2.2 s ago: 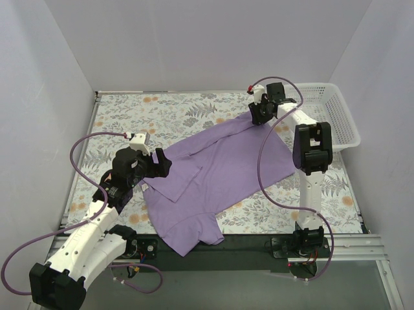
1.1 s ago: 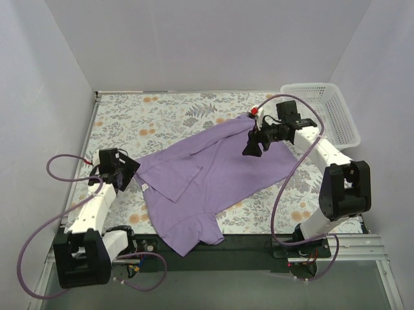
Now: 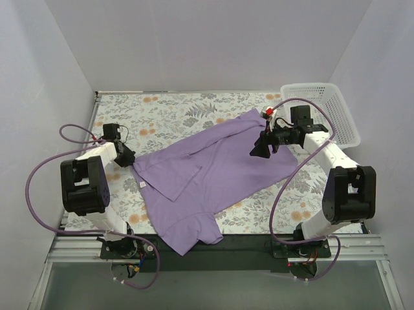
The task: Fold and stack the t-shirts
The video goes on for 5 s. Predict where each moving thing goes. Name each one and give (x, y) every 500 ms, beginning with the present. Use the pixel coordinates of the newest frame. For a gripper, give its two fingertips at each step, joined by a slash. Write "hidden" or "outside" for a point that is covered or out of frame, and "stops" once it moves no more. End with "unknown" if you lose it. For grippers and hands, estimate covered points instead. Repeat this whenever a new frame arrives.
purple t-shirt: (211, 174) (188, 162) stops
robot's left gripper: (131, 163)/(132, 161) (114, 137)/(117, 135) (118, 134)/(128, 124) (137, 166)/(146, 157) stops
robot's right gripper: (249, 153)/(254, 144) (255, 151)/(262, 142) (250, 107)/(257, 104) (246, 112)/(252, 111) (247, 113)/(251, 112) (248, 114)/(250, 114) (253, 112)/(253, 112) (255, 115)/(260, 113) (254, 121)/(260, 120) (254, 123)/(256, 123) (259, 122)/(259, 122)

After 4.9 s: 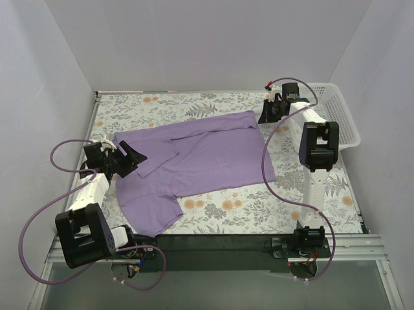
robot's left gripper: (137, 166)/(146, 157) (137, 166)/(146, 157) (137, 166)/(146, 157) (137, 166)/(146, 157) (137, 166)/(146, 157) (139, 171)/(147, 156) (127, 161)/(138, 148) (125, 167)/(137, 152) (128, 166)/(139, 154) (147, 172)/(155, 163) (171, 200)/(180, 196)
robot's right gripper: (259, 122)/(259, 122) (253, 123)/(257, 123) (254, 123)/(255, 123) (256, 123)/(256, 123) (259, 122)/(264, 121) (235, 159)/(235, 143) (188, 226)/(175, 211) (169, 223)/(163, 212) (169, 207)/(169, 207) (184, 175)/(188, 165) (220, 153)/(223, 142)

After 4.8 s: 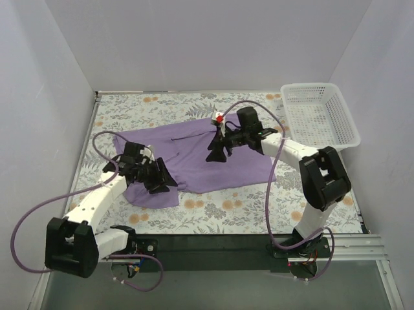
robot's left gripper: (169, 189)/(177, 185) (170, 202)/(181, 200) (174, 204)/(177, 203) (176, 200)/(178, 200) (177, 203)/(179, 203) (172, 205)/(174, 205) (160, 203)/(162, 202) (156, 193)/(158, 193) (150, 196)/(152, 195) (150, 187)/(152, 187) (145, 169)/(146, 168)
robot's right gripper: (206, 159)/(208, 149) (234, 158)/(237, 149) (239, 156)/(242, 147) (259, 177)/(260, 164) (273, 189)/(271, 178) (272, 179)/(272, 179) (274, 175)/(274, 175) (277, 173)/(277, 173) (281, 171)/(281, 171) (281, 168)/(281, 168) (278, 159)/(278, 159)

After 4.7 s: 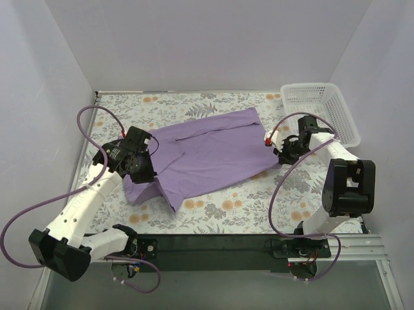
purple t-shirt: (197, 156) (196, 152) (195, 149) (195, 148) stops
robot's left gripper: (151, 180)/(153, 179) (139, 160)/(141, 159) (135, 146)/(136, 145) (126, 141)/(128, 140) (130, 144)/(131, 143) (129, 141)/(131, 140) (127, 138)/(129, 138) (127, 136)/(129, 135) (128, 139)/(129, 138) (126, 136)/(127, 135) (133, 134)/(135, 133)
robot's right gripper: (279, 163)/(279, 163) (275, 154)/(275, 154) (267, 147)/(267, 147) (269, 143)/(269, 143) (267, 138)/(267, 138) (267, 138)/(267, 138) (268, 138)/(268, 138) (268, 136)/(268, 136) (265, 132)/(265, 132) (265, 132)/(265, 132) (259, 133)/(265, 125)

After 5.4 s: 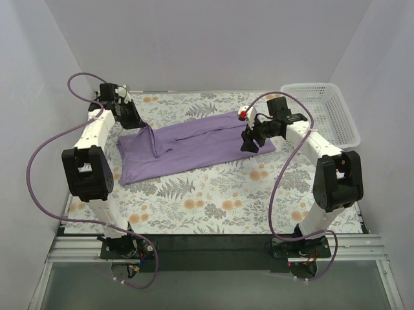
robot's left gripper: (144, 126)/(146, 125) (144, 127)/(145, 126) (143, 128)/(144, 128) (112, 136)/(133, 124) (108, 164)/(129, 151) (106, 162)/(127, 148) (106, 162)/(127, 148) (107, 162)/(128, 149) (119, 167)/(134, 158) (124, 167)/(134, 162) (126, 173)/(133, 170)
robot's right gripper: (241, 149)/(245, 138) (239, 154)/(243, 143) (239, 154)/(242, 143) (222, 164)/(223, 151) (154, 161)/(157, 149) (156, 157)/(160, 147) (163, 144)/(163, 144) (181, 128)/(188, 120) (196, 162)/(195, 144) (233, 170)/(234, 155) (242, 163)/(245, 149)

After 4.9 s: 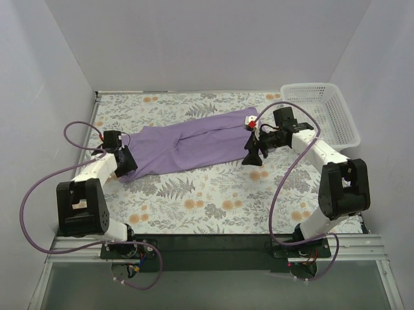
robot's left gripper: (126, 173)/(134, 169) (122, 173)/(130, 170) (127, 173)/(128, 172) (126, 169)/(127, 168) (127, 169)/(128, 168) (128, 169)/(129, 169) (125, 168)/(126, 167) (120, 169)/(122, 168) (118, 172)/(120, 171) stops
robot's right gripper: (241, 163)/(243, 149) (248, 161)/(251, 148) (258, 155)/(265, 146) (267, 144)/(275, 139) (266, 141)/(272, 137) (268, 144)/(269, 143) (273, 145)/(273, 145) (275, 148)/(275, 148) (277, 147)/(277, 147) (278, 149)/(278, 149) (280, 150)/(280, 150)

